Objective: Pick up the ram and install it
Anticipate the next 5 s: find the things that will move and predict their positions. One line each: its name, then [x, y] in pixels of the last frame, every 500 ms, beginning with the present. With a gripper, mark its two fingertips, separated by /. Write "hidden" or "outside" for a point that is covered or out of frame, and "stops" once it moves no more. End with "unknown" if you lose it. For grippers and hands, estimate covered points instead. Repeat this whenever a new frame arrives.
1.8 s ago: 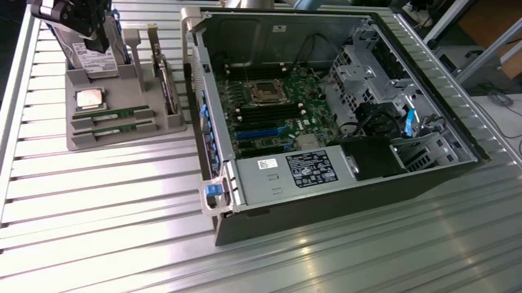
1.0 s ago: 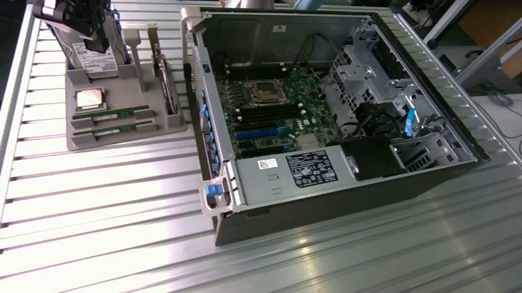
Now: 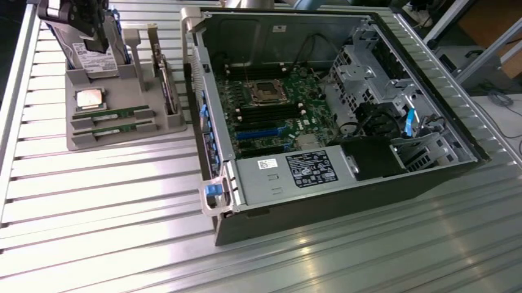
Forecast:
gripper: [96, 51]/[99, 47] [96, 52]/[99, 48] [96, 53]/[99, 49] [96, 55]/[99, 50] [96, 57]/[99, 52] [96, 59]/[99, 54] [97, 61]/[99, 56] [97, 62]/[99, 57] [98, 64]/[100, 59] stops

